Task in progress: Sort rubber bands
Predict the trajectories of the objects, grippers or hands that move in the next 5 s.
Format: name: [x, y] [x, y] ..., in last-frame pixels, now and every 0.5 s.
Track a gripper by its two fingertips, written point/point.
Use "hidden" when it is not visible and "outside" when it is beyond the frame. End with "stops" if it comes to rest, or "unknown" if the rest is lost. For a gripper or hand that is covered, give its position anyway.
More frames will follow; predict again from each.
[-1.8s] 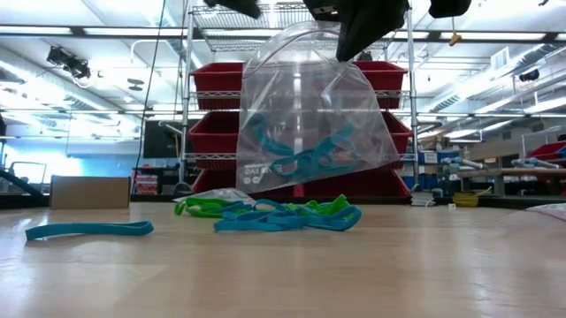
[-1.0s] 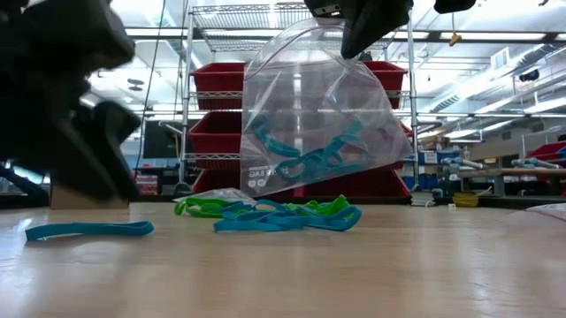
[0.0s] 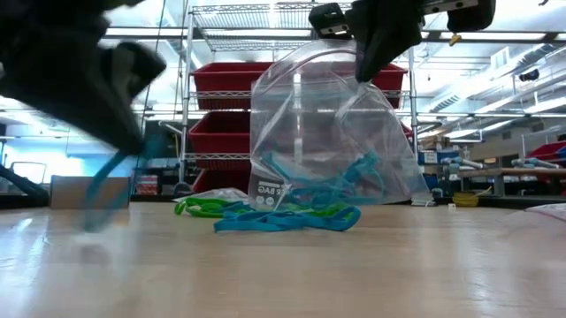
clear zip bag: [329, 131] [322, 127] [321, 127] [322, 127] [323, 127] [323, 109] [324, 86] [329, 74] [333, 62] [334, 56] [334, 53]
blue rubber band: [122, 181] [243, 14] [273, 43] [287, 69] [298, 141] [311, 158] [319, 126] [325, 110] [332, 95] [334, 86] [334, 83]
blue rubber band: [248, 210] [248, 210] [248, 210] [248, 210] [248, 210] [248, 210] [248, 210] [249, 211] [251, 211] [242, 170] [227, 102]
blue rubber band: [268, 216] [268, 216] [268, 216] [268, 216] [268, 216] [268, 216] [268, 216] [268, 216] [268, 216] [264, 208] [257, 194]
robot's left gripper: [135, 159]/[135, 159] [262, 3]/[262, 3] [306, 27]/[306, 27] [309, 61]/[309, 60] [294, 52]/[295, 48] [242, 63]/[238, 61] [234, 169]/[228, 170] [231, 208]/[226, 208] [241, 244]/[240, 244] [228, 135]/[228, 135] [212, 59]/[212, 59]
robot's right gripper: [361, 79]/[361, 79] [355, 71]/[355, 71] [356, 72]/[356, 72] [356, 73]/[356, 73] [356, 73]/[356, 73] [357, 80]/[357, 80] [360, 11]/[360, 11] [359, 7]/[359, 7] [359, 8]/[359, 8] [364, 0]/[364, 0] outside

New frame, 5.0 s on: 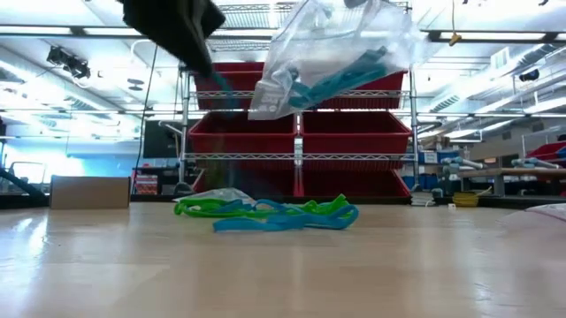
clear zip bag: [334, 53] [332, 63] [335, 106] [336, 129] [336, 129] [337, 129] [337, 129] [336, 127] stops
blue rubber band: [334, 83] [330, 95] [333, 149] [334, 178] [334, 178] [334, 178] [334, 178] [332, 176] stops
blue rubber band: [226, 97] [250, 67] [281, 42] [297, 41] [305, 80] [323, 133] [336, 171] [335, 168] stops
blue rubber band: [256, 193] [245, 216] [245, 216] [245, 216] [245, 216] [245, 216] [245, 216] [245, 216] [247, 217] [251, 219] hidden
blue rubber band: [258, 224] [258, 224] [258, 224] [258, 224] [258, 224] [258, 224] [258, 224] [261, 224] [270, 224] stops
robot's left gripper: [209, 65]/[209, 65] [241, 54]/[241, 54] outside [301, 48]/[301, 48] [304, 44]/[304, 41] [281, 55]/[279, 48] [220, 151]/[212, 143] [199, 209]/[192, 200] [226, 237]/[223, 236] [199, 213]/[199, 213] outside
robot's right gripper: outside outside [362, 68]/[362, 68] [360, 71]/[360, 71] [360, 70]/[360, 70] [366, 81]/[366, 81] [362, 73]/[362, 73] [353, 69]/[353, 69] stops

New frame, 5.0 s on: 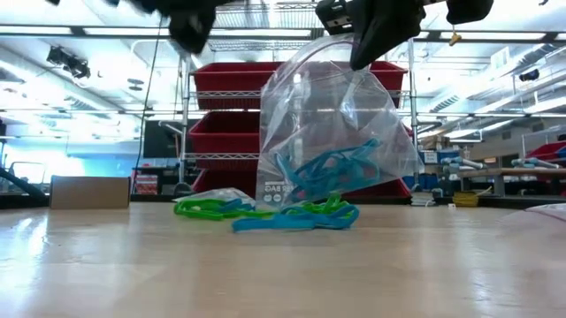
blue rubber band: hidden [293, 10] [313, 46] [312, 46] [310, 51] [308, 61] [308, 80] [312, 112] [316, 145] [318, 164] [317, 162]
robot's left gripper: outside outside [311, 34]/[311, 34] [307, 55]/[307, 51] [305, 8]/[305, 7] [305, 34]/[305, 32] [301, 50]/[302, 36] [272, 61]/[269, 44] [247, 173]/[240, 165] [276, 244]/[278, 247] [251, 223]/[251, 223]

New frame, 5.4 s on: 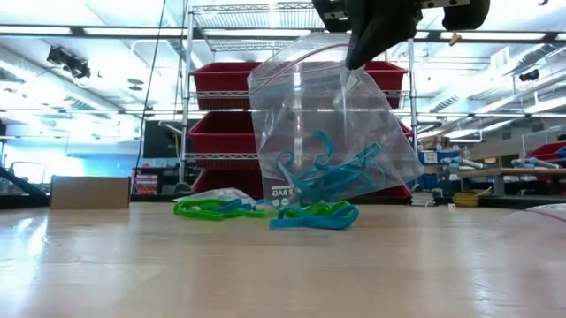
clear zip bag: [329, 121] [329, 120] [328, 120] [329, 120] [331, 122] [335, 122] [345, 96] [364, 94] [382, 127] [387, 129] [391, 128]
blue rubber band: [333, 178] [333, 178] [332, 177] [332, 177] [335, 179] [342, 171] [348, 133] [364, 123] [383, 159] [390, 165] [396, 164]
blue rubber band: [338, 174] [338, 173] [337, 172] [338, 173] [341, 175] [347, 167] [352, 129] [368, 119] [389, 156] [398, 162] [404, 161]
blue rubber band: [317, 161] [317, 160] [316, 159] [319, 161] [323, 164] [331, 158] [340, 123] [357, 117] [374, 154] [378, 158] [382, 157]
blue rubber band: hidden [272, 29] [294, 37] [301, 130] [304, 155] [317, 155] [327, 124] [343, 117] [359, 152] [361, 155] [363, 153]
robot's left gripper: outside [290, 14]/[290, 14] [291, 26]/[291, 25] [297, 47]/[297, 29] [236, 61]/[232, 48] [211, 153]/[211, 152] [227, 168]/[228, 166] [227, 205]/[228, 207] [249, 196]/[249, 196] [262, 179]/[262, 179] [250, 176]/[251, 177]
robot's right gripper: [351, 66]/[351, 66] [352, 65]/[352, 65] [350, 64]/[350, 64] [351, 64]/[351, 64] [356, 67]/[356, 67] [361, 65]/[361, 65] [351, 51]/[351, 51] [388, 49]/[388, 49] [405, 96]/[405, 96] [402, 79]/[402, 79] [407, 75]/[407, 75]

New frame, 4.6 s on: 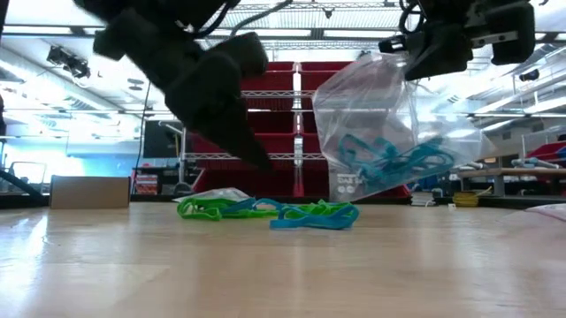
clear zip bag: [389, 129] [391, 127] [387, 124] [400, 113] [394, 118] [389, 122] [386, 123] stops
blue rubber band: [394, 165] [396, 164] [391, 161] [407, 151] [398, 155] [390, 159] [388, 161] [385, 162] stops
blue rubber band: [402, 162] [404, 161] [399, 157] [415, 148] [406, 152] [398, 156] [396, 157] [393, 159] stops
blue rubber band: [381, 157] [382, 156] [378, 154] [391, 143] [384, 149] [377, 154] [375, 154] [372, 154] stops
blue rubber band: [363, 155] [363, 153] [358, 150] [369, 139] [363, 145] [358, 150] [356, 151] [354, 152] stops
blue rubber band: [234, 208] [234, 208] [234, 208] [234, 208] [234, 208] [234, 208] [235, 208] [236, 207] [246, 181] [254, 180] [260, 215]
green rubber band: [210, 208] [210, 208] [210, 208] [210, 208] [210, 208] [210, 208] [210, 208] [212, 206] [234, 184] [243, 183] [235, 213]
robot's left gripper: [270, 168]/[270, 168] [248, 178]/[249, 179] [243, 221]/[244, 224] [256, 204]/[256, 204] [243, 201]/[242, 203] [242, 199]/[242, 201] [233, 196]/[235, 204] [240, 212]/[241, 217] [250, 208]/[250, 208] [254, 150]/[254, 150] [242, 158]/[241, 157]
robot's right gripper: [405, 77]/[405, 77] [406, 74]/[406, 74] [404, 71]/[404, 71] [416, 59]/[416, 59] [420, 55]/[420, 55] [403, 72]/[402, 72] [400, 72]/[400, 72] [398, 70]/[398, 70] stops

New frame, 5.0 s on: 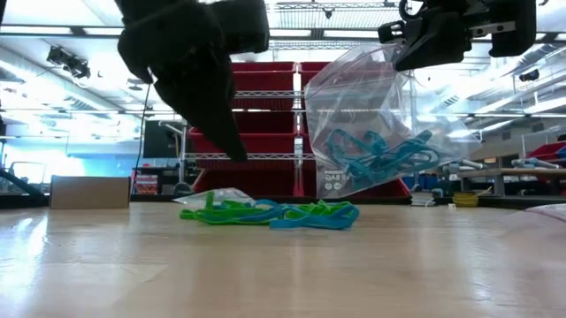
clear zip bag: [382, 122] [378, 117] [377, 116] [377, 115] [378, 116] [378, 116] [376, 118] [360, 125] [332, 118] [332, 114] [333, 112]
blue rubber band: [383, 159] [377, 154] [375, 152] [374, 151] [376, 152] [377, 154] [374, 156] [360, 167] [331, 160] [332, 155] [337, 152]
blue rubber band: [391, 155] [385, 150] [383, 148] [382, 148] [384, 149] [385, 150] [382, 152] [367, 164] [337, 157] [338, 153] [343, 149]
blue rubber band: [370, 152] [364, 147] [363, 145] [363, 145] [364, 146] [365, 146] [362, 148] [351, 155] [327, 147] [327, 143] [331, 139]
blue rubber band: [352, 148] [346, 144] [344, 142] [344, 142] [345, 143] [346, 144] [345, 145] [335, 153] [312, 146] [310, 141] [313, 138]
blue rubber band: [260, 215] [260, 215] [260, 215] [263, 214] [266, 199] [250, 169] [285, 37] [313, 7] [333, 14] [327, 38] [330, 67]
green rubber band: [235, 213] [235, 213] [235, 213] [238, 213] [253, 210] stops
robot's left gripper: [242, 158]/[241, 157] [256, 188]/[254, 184] [266, 201]/[266, 199] [274, 227]/[274, 227] [305, 183]/[305, 183] [271, 164]/[271, 164] outside outside outside [343, 19]/[343, 19] [334, 37]/[338, 32]
robot's right gripper: [395, 67]/[395, 67] [391, 62]/[391, 62] [390, 61]/[390, 61] [390, 61]/[390, 61] [391, 62]/[391, 62] [391, 62]/[391, 62] [391, 61]/[391, 61] [378, 81]/[378, 81] [352, 69]/[352, 69] [351, 63]/[351, 63] [350, 57]/[350, 57]

